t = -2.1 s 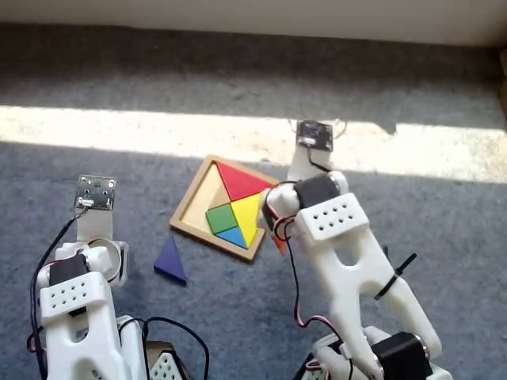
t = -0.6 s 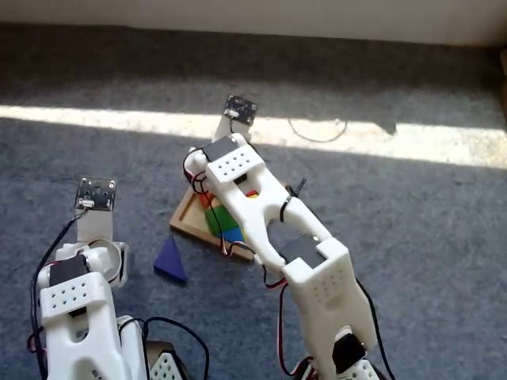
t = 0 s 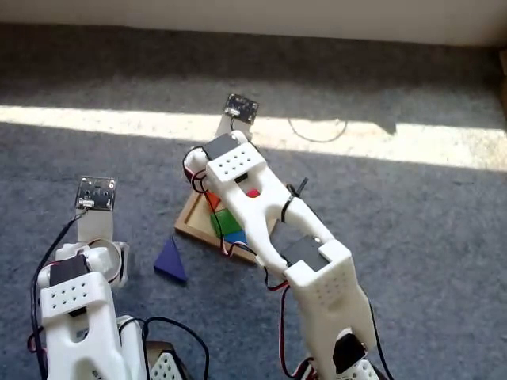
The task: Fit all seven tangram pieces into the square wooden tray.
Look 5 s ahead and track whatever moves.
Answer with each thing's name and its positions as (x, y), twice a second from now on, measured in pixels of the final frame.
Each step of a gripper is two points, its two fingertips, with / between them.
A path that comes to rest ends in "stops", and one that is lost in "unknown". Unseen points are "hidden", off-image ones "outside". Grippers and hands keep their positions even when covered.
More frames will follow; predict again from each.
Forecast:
orange parallelogram piece: (213, 195) (215, 196) (211, 194) (210, 194) (213, 194) (216, 193) (219, 192) (221, 191) stops
right gripper: (203, 192)/(223, 197) (204, 192)/(225, 197) (201, 185)/(223, 190) (200, 184)/(222, 188) (203, 186)/(225, 189) (207, 190)/(228, 191) (210, 193)/(230, 194) (212, 194)/(232, 194) (211, 183)/(232, 185) (213, 189)/(233, 189) (210, 183)/(231, 184)

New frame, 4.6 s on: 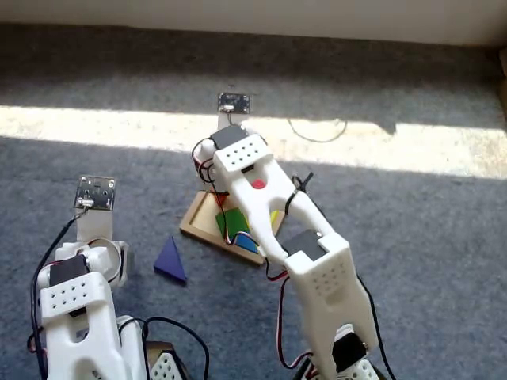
left gripper: (111, 277)/(127, 275) (111, 277)/(127, 275) (111, 277)/(127, 275) (111, 277)/(127, 275) (111, 277)/(127, 275) (111, 277)/(127, 275) (111, 277)/(127, 275) (111, 277)/(127, 275) (111, 277)/(127, 275) (99, 245)/(120, 243) (125, 199)/(167, 198)
right gripper: (214, 191)/(234, 191) (209, 181)/(231, 182) (208, 179)/(229, 181) (210, 189)/(230, 190) (209, 186)/(230, 187) (212, 172)/(234, 174) (215, 174)/(237, 176) (212, 183)/(235, 184) (209, 181)/(235, 182) (219, 188)/(245, 188) (283, 223)/(308, 224)

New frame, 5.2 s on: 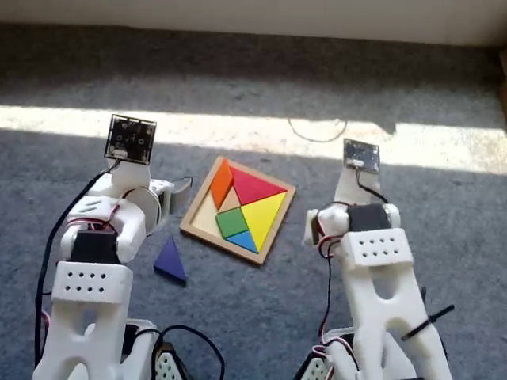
left gripper: (139, 180)/(192, 180) (162, 173)/(223, 175) (189, 163)/(233, 166) (196, 168)/(235, 170) (202, 172)/(234, 172) (203, 176)/(225, 173) (196, 184)/(220, 184) (165, 209)/(202, 210) (140, 232)/(189, 234) (141, 244)/(189, 247) (143, 256)/(189, 259)
right gripper: (314, 239)/(337, 241) (330, 283)/(353, 287) (330, 288)/(351, 293) stops

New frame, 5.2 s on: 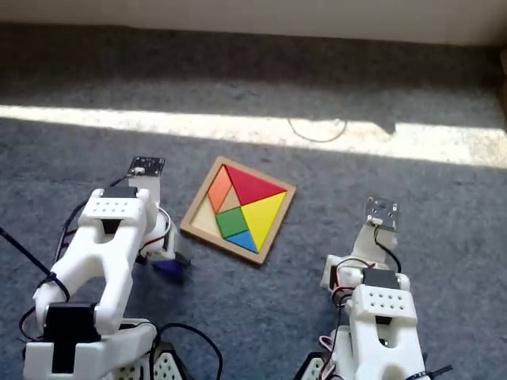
purple triangle piece: (170, 264) (167, 265) (165, 268) (163, 267) (165, 245) (191, 221) (206, 217) (202, 216) (204, 217) (209, 221) (210, 221)
left gripper: (143, 260)/(189, 264) (144, 261)/(181, 266) (144, 262)/(178, 269) (144, 262)/(175, 270) (148, 240)/(179, 247) (174, 216)/(204, 218) (188, 213)/(225, 214) (179, 210)/(213, 212) (173, 210)/(188, 211) (189, 217)/(203, 217) (187, 215)/(200, 216)

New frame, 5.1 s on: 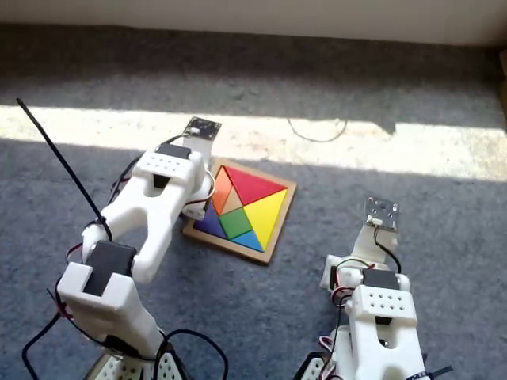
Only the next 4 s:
orange parallelogram piece: (221, 190) (226, 193) (230, 197) stops
purple triangle piece: (210, 221) (219, 225) (228, 229) (233, 231) stops
square wooden tray: (241, 209) (247, 210) (254, 211) stops
left gripper: (186, 215)/(199, 216) (171, 224)/(184, 226) (156, 234)/(170, 236) (146, 246)/(160, 247) (146, 260)/(159, 261) (146, 275)/(158, 275) (146, 283)/(158, 283) (146, 286)/(158, 286) (147, 288)/(158, 288)

